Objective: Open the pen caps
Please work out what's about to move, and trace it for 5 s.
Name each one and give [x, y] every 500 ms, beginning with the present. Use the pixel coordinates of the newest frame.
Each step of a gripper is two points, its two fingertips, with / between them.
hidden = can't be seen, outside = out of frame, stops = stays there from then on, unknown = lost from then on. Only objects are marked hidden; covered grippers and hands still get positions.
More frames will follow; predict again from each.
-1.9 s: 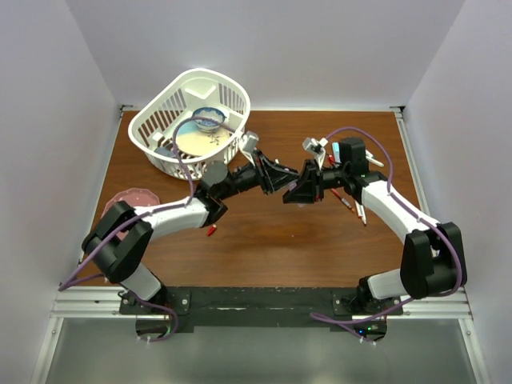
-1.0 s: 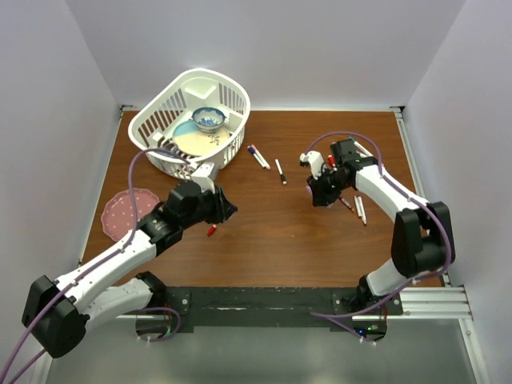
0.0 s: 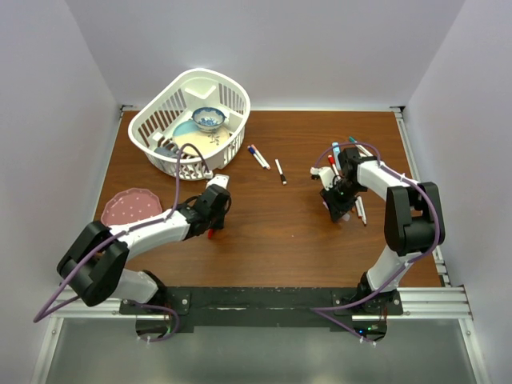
white marker with red tip: [336, 170] [336, 170] [336, 170] [336, 170] [336, 170] [335, 170] [332, 169] [313, 169] [307, 176] [304, 179] [302, 181]
red marker cap: [331, 159] [331, 159] [331, 159] [331, 159] [331, 159] [326, 161] [326, 158] [308, 156] [302, 163] hidden hidden
robot's left gripper: [212, 217]/[220, 219] [211, 212]/[221, 214] [202, 186]/[226, 191] [186, 186]/[213, 195] [184, 183]/[211, 192] [185, 182]/[212, 192] [193, 184]/[219, 196] [234, 196]/[249, 197] [272, 162]/[291, 159] [291, 161]/[307, 159] [300, 161]/[302, 161]
robot's right gripper: [334, 220]/[336, 218] [337, 221]/[340, 219] [341, 221]/[349, 215] [339, 183]/[356, 173] [332, 172]/[343, 169] [338, 176]/[344, 174] [336, 180]/[336, 180] [314, 179]/[314, 179] [307, 183]/[308, 183] [304, 185]/[305, 185] [302, 187]/[303, 187]

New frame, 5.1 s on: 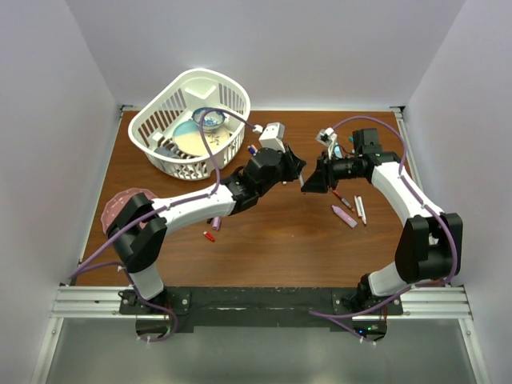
white marker with red tip: [302, 181] [302, 191] [302, 186] [294, 196] [313, 186] [317, 189] [319, 193] [331, 207] [337, 217] stops
robot's left gripper: [301, 162]/[303, 161] [306, 174]/[308, 174] [299, 163]/[301, 163] [218, 101]/[220, 100] [247, 200]/[249, 201] [227, 222]/[229, 222] [223, 212]/[231, 215] [219, 188]/[243, 195] [201, 188]/[226, 197] [198, 189]/[223, 198] [192, 184]/[218, 193]
robot's right gripper: [301, 189]/[304, 185] [296, 191]/[298, 188] [291, 187]/[291, 186] [286, 199]/[286, 198] [305, 188]/[306, 188] [309, 191]/[310, 190] [312, 196]/[313, 195] [330, 211]/[332, 210] [336, 217]/[340, 214] [334, 202]/[347, 192] [329, 167]/[347, 162]

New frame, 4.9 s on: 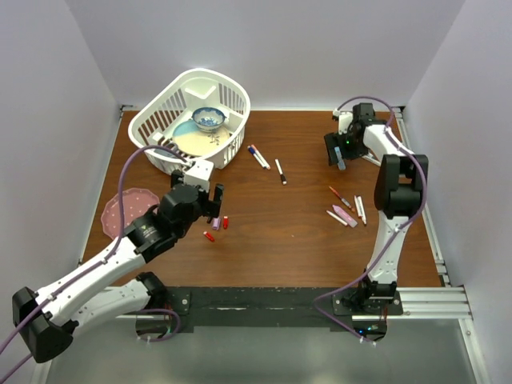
light blue highlighter body: [338, 158] [338, 158] [331, 165] [318, 173] [311, 185] [310, 185] [307, 189] [303, 191] hidden hidden hidden
light blue highlighter cap: [336, 148] [333, 147] [325, 153] [309, 158] [302, 171] [302, 169] [284, 143] [252, 96] hidden hidden hidden
robot's left gripper: [193, 185]/[219, 194] [195, 183]/[220, 192] [211, 183]/[233, 193] [265, 179]/[281, 177] [291, 168]/[308, 163] [303, 168]/[307, 167] [312, 173]/[315, 174] [275, 119]/[278, 121] [234, 94]/[237, 97] [239, 211]/[243, 213] [231, 221]/[235, 223]
robot's right gripper: [330, 164]/[350, 158] [337, 161]/[343, 160] [332, 171]/[337, 169] [311, 187]/[313, 183] [309, 188]/[311, 185] [308, 187]/[310, 183] [300, 195]/[300, 190] [292, 196]/[291, 194] [294, 197]/[295, 194] [311, 205]/[313, 202] [321, 212]/[324, 209]

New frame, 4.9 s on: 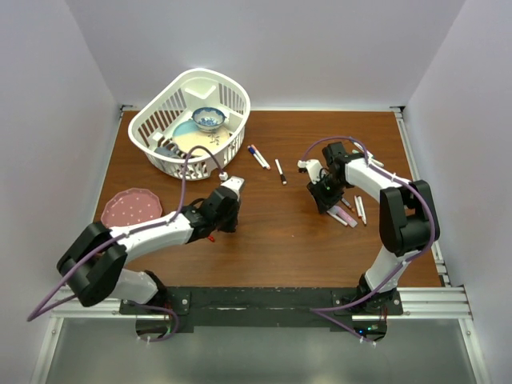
white marker with black tip: [279, 169] [279, 169] [279, 169] [279, 169] [279, 169] [280, 169] [288, 168] [308, 167] stops
black marker cap: [283, 179] [283, 179] [283, 179] [283, 179] [283, 179] [284, 179] [293, 178] [308, 182] [309, 182] hidden hidden
robot's left gripper: [232, 220]/[236, 222] [230, 221]/[234, 222] [229, 209]/[240, 214] [215, 185]/[241, 196] [194, 186]/[221, 201] [190, 184]/[218, 198] [192, 182]/[219, 197] [243, 192]/[262, 200] [289, 181]/[309, 187] [298, 178]/[312, 181] [309, 182]/[310, 182]
robot's right gripper: [320, 212]/[323, 209] [322, 212]/[326, 209] [321, 212]/[326, 207] [310, 198]/[317, 192] [282, 177]/[291, 170] [277, 174]/[285, 170] [285, 171]/[287, 170] [308, 168]/[309, 168] [308, 172]/[309, 172] stops

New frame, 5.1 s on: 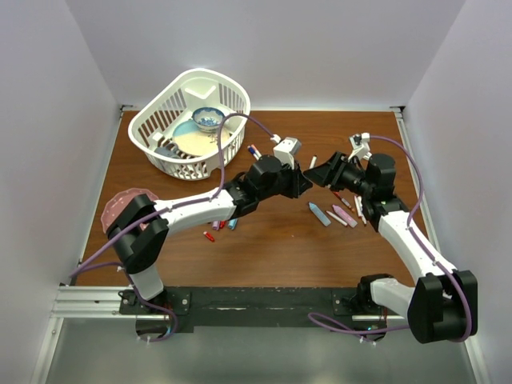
white marker with black tip: [312, 167] [316, 177] [330, 181] [353, 173] [347, 178] [345, 187] [350, 202] [344, 208] stops
robot's left gripper: [309, 183]/[310, 183] [311, 191]/[312, 191] [284, 240]/[285, 241] [251, 228]/[252, 229] [233, 220]/[235, 221] [228, 214]/[238, 220] [224, 187]/[249, 201] [202, 189]/[227, 205] [197, 183]/[223, 197] stops
robot's right gripper: [303, 173]/[311, 175] [309, 175]/[310, 175] [348, 170]/[349, 171] [349, 173]/[349, 173] [342, 176]/[343, 176] [343, 189]/[344, 189] [349, 206]/[350, 205] [344, 208]/[351, 202] [365, 163]/[381, 156] stops

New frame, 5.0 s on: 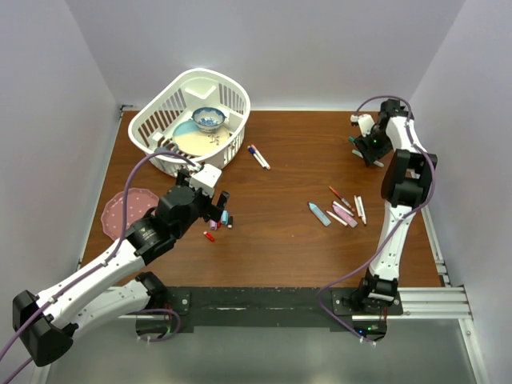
white marker with light green tip: [369, 159] [366, 168] [352, 162] [318, 171] [296, 189] [293, 192] [294, 195] [295, 196] [301, 199] [317, 197] [324, 201]
light green marker cap: [356, 153] [355, 158] [345, 147] [310, 154] [289, 170] hidden hidden hidden hidden hidden hidden
robot's left gripper: [198, 183]/[224, 197] [199, 183]/[225, 197] [212, 186]/[237, 200] [253, 180]/[273, 180] [270, 166]/[287, 163] [286, 169]/[289, 168] [299, 171]/[300, 171] [295, 163]/[297, 163] [227, 77]/[229, 76] [241, 195]/[243, 195] [234, 213]/[236, 214]
robot's right gripper: [368, 165]/[378, 158] [371, 174]/[371, 174] [355, 172]/[356, 172] [306, 191]/[306, 191] [299, 197]/[300, 197] [296, 200]/[296, 200] [291, 206]/[293, 200] [285, 197]/[285, 197] [287, 204]/[288, 203] [313, 203]/[315, 201] [324, 207]/[325, 205]

